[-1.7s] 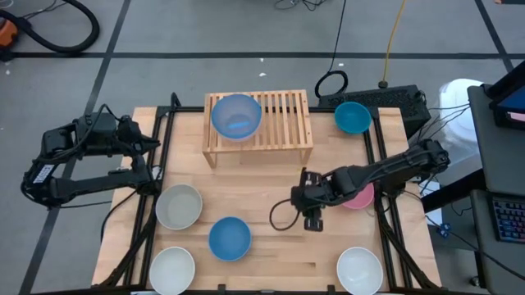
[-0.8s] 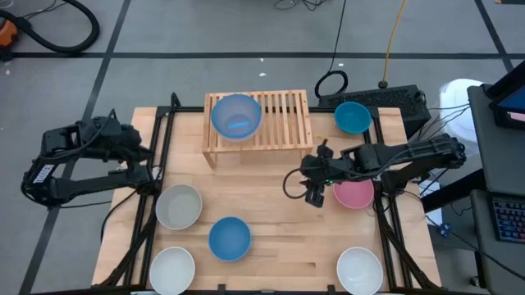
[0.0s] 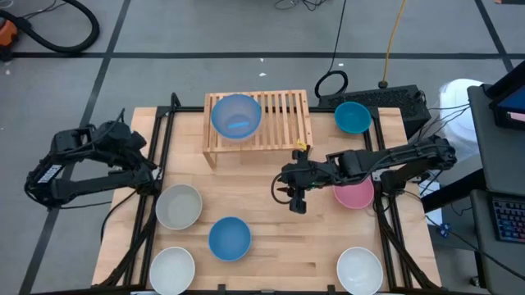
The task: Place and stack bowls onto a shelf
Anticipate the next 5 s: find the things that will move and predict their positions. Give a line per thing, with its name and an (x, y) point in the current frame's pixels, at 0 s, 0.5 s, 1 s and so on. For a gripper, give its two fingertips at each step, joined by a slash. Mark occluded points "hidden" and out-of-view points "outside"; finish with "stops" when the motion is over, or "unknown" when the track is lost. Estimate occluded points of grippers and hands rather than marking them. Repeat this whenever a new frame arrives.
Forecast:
robot's left gripper: (157, 168)/(158, 169) (158, 176)/(159, 177) (170, 173)/(170, 174) (178, 174)/(180, 175) (179, 174)/(181, 176) (191, 195)/(193, 197) (195, 203)/(197, 205) (200, 208)/(202, 210) (201, 207)/(204, 209) (200, 209)/(203, 211) (194, 210)/(196, 212)
robot's right gripper: (277, 187)/(277, 180) (276, 187)/(276, 179) (275, 187)/(275, 179) (275, 186)/(275, 178) (275, 186)/(275, 178) (277, 184)/(277, 177) (281, 177)/(282, 169) stops

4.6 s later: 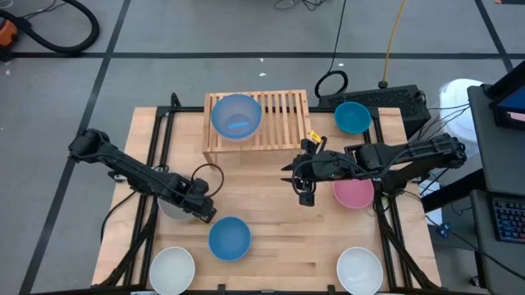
grey bowl: (180, 199) (178, 196) (177, 192) (180, 183) (186, 169) (192, 152) (197, 124) (197, 91) (216, 89) (233, 94) (235, 99)
robot's left gripper: (200, 209)/(203, 211) (194, 210)/(196, 212) (187, 206)/(188, 206) (186, 199)/(186, 199) (186, 185)/(186, 186) (194, 174)/(194, 175) (199, 148)/(199, 148) (194, 116)/(194, 116) (216, 112)/(216, 112) (231, 118)/(231, 118) (232, 121)/(232, 121)
robot's right gripper: (281, 177)/(282, 169) (278, 176)/(279, 168) (278, 176)/(279, 168) (278, 176)/(278, 168) (283, 171)/(283, 163) (299, 158)/(300, 149) (306, 153)/(307, 144) (308, 143)/(311, 134) (317, 135)/(320, 127) (330, 128)/(333, 119) (331, 128)/(334, 120)

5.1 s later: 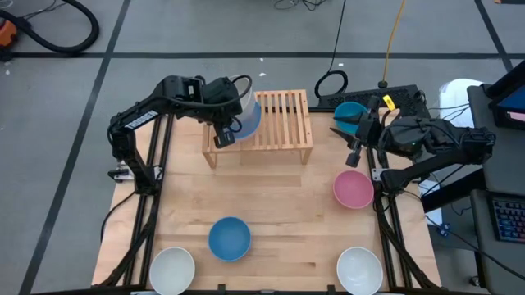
grey bowl: (235, 99) (235, 106) (232, 111) stops
robot's left gripper: (232, 121)/(232, 121) (231, 128)/(231, 128) (230, 132)/(231, 135) (228, 125)/(228, 128) (228, 126)/(228, 129) (214, 118)/(215, 122) (185, 112)/(186, 115) (175, 113)/(175, 114) (181, 109)/(183, 114) (166, 107)/(169, 112) (146, 105)/(148, 110)
robot's right gripper: (331, 128)/(334, 120) (332, 128)/(335, 120) (332, 128)/(335, 120) (332, 128)/(335, 119) (332, 128)/(335, 119) (346, 123)/(350, 115) (351, 120)/(355, 112) (351, 120)/(355, 112) (351, 120)/(355, 112) (359, 119)/(364, 113) (370, 117)/(376, 112)

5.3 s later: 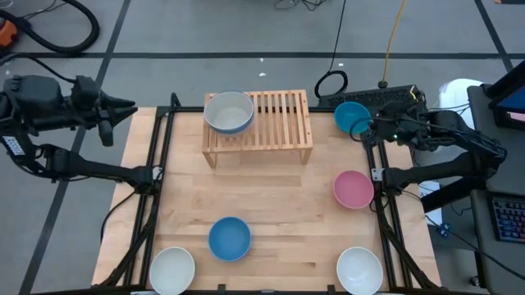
teal bowl: (353, 118) (353, 118) (353, 118) (353, 118) (353, 118) (353, 118) (353, 118) (353, 118) (354, 118) (363, 110) (356, 93)
robot's right gripper: (368, 122)/(375, 118) (365, 122)/(372, 120) (355, 108)/(362, 106) (350, 104)/(356, 102) (336, 111)/(341, 109) (335, 116)/(340, 114) (336, 125)/(341, 123) (333, 126)/(338, 124) (340, 125)/(340, 125) (350, 115)/(350, 115) (346, 104)/(347, 104)

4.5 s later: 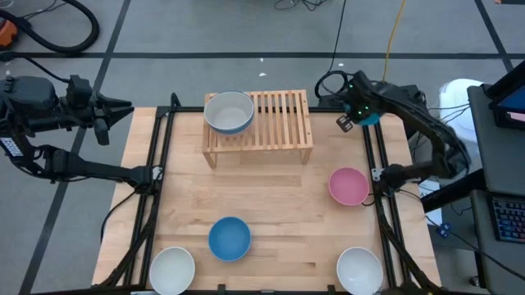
teal bowl: (363, 110) (356, 93) (316, 68) (268, 74) (245, 93) (242, 98) (240, 101) (231, 110) stops
robot's left gripper: (136, 105)/(138, 110) (136, 105)/(138, 110) (136, 105)/(138, 110) (136, 105)/(138, 110) (136, 105)/(138, 110) (136, 106)/(138, 110) (136, 106)/(138, 110) (136, 106)/(138, 110) (142, 108)/(144, 113) (202, 102)/(204, 109) (249, 111)/(250, 117)
robot's right gripper: (350, 115)/(350, 115) (346, 104)/(347, 104) (313, 82)/(313, 81) (270, 91)/(270, 91) (246, 113)/(246, 112) (247, 118)/(247, 117) (247, 117)/(247, 116) (246, 119)/(246, 113) (248, 116)/(247, 110) (282, 88)/(284, 80) (304, 87)/(306, 79)

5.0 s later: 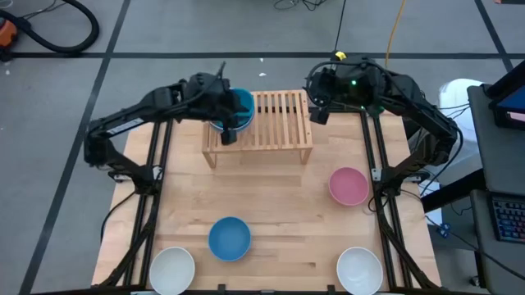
robot's left gripper: (249, 111)/(250, 117) (257, 105)/(258, 111) (251, 108)/(252, 113) (244, 92)/(245, 97) (208, 100)/(209, 107) (199, 109)/(201, 115) stops
robot's right gripper: (304, 87)/(306, 79) (307, 92)/(309, 84) (307, 92)/(309, 84) (310, 96)/(312, 89) (325, 124)/(326, 118) (338, 150)/(339, 144) (349, 167)/(350, 162) (346, 172)/(346, 166) (346, 163)/(346, 158) (341, 164)/(341, 159) (341, 163)/(341, 163)

